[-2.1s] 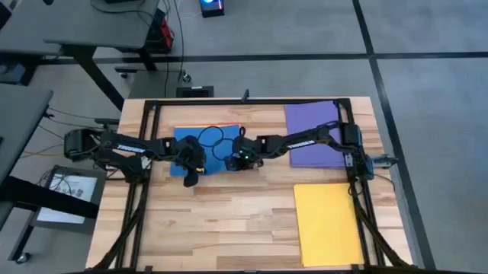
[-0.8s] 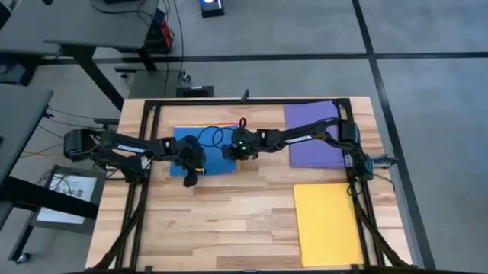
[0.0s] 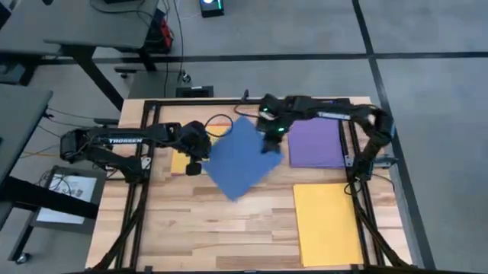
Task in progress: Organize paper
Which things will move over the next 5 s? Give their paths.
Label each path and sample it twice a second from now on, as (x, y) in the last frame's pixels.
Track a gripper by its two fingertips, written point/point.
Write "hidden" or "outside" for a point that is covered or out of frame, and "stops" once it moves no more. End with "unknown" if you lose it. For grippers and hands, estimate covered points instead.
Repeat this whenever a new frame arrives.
blue paper sheet: (242, 158) (268, 146) (263, 143) (261, 140) (260, 136) (259, 133) (252, 143) (250, 145) (256, 136) (259, 135) (260, 137)
yellow paper sheet: (207, 149) (208, 149) (200, 147) (193, 147) (189, 148) stops
red paper sheet: (207, 148) (207, 148) (200, 147) (194, 147) (190, 148) stops
right gripper: (264, 139)/(262, 137) (273, 122)/(270, 121) (270, 119)/(267, 118) (268, 117)/(265, 116) (266, 114)/(263, 113) (267, 110)/(263, 110) (266, 116)/(257, 112) (256, 142)/(247, 140) (258, 141)/(251, 139) stops

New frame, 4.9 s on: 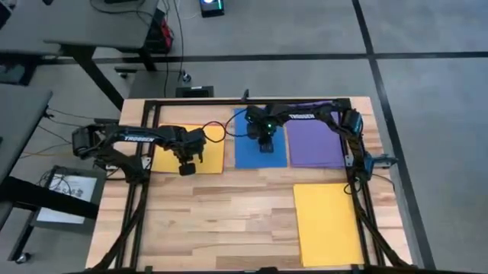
yellow paper sheet: (189, 148) (189, 148) (194, 148) (199, 150) stops
left gripper: (201, 162)/(201, 155) (204, 160)/(204, 154) (201, 165)/(201, 160) (202, 168)/(202, 163) (202, 168)/(202, 163) (202, 168)/(202, 163) stops
right gripper: (260, 141)/(253, 139) (244, 133)/(239, 127) (228, 159)/(227, 151) (230, 169)/(230, 160) (229, 168)/(228, 159) (228, 169)/(227, 160) (227, 170)/(227, 162) stops

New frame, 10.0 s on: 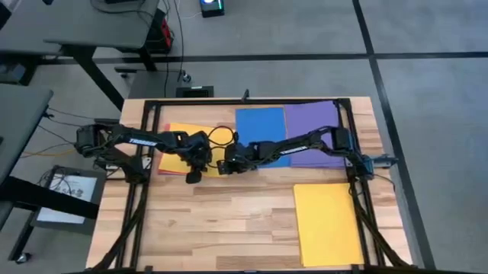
yellow paper sheet: (198, 150) (198, 149) (198, 149) (198, 148) (196, 150) (196, 151) (216, 144) (286, 217) (309, 223) (323, 226) (326, 225)
left gripper: (205, 170)/(206, 164) (206, 170)/(207, 164) (206, 170)/(207, 164) (206, 170)/(207, 164) (206, 170)/(207, 164) (202, 168)/(203, 163) (204, 150)/(204, 145) (204, 145)/(204, 140) (208, 143)/(208, 139) stops
right gripper: (222, 171)/(221, 164) (223, 171)/(223, 164) (222, 172)/(221, 165) (220, 167)/(220, 162) (219, 161)/(219, 158) (220, 161)/(220, 158) (241, 146)/(239, 143) (313, 192)/(310, 190) (321, 191)/(317, 190) (327, 190)/(323, 190) (331, 189)/(324, 189)

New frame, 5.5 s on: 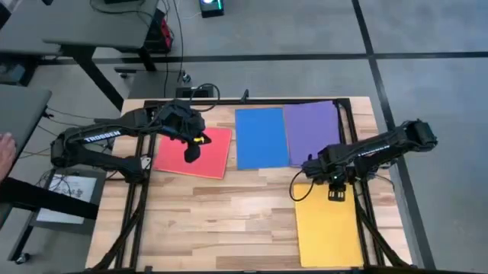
left gripper: (210, 142)/(210, 139) (205, 146)/(205, 143) (202, 151)/(203, 148) (203, 156)/(204, 153) (204, 159)/(205, 156) (204, 159)/(205, 156) (205, 159)/(205, 156) (207, 160)/(207, 157) (209, 163)/(209, 160) stops
right gripper: (335, 188)/(326, 188) (299, 173)/(293, 168) (267, 163)/(264, 155) (242, 160)/(241, 152) (226, 159)/(226, 151) stops

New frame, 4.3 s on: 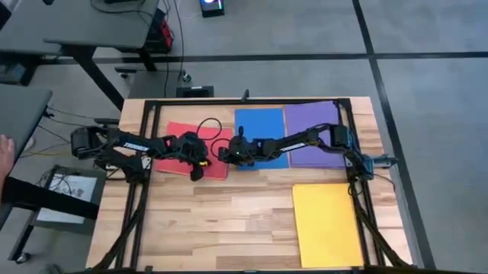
red paper sheet: (195, 150) (196, 150) (197, 149) (199, 149) (199, 151) (193, 163) stops

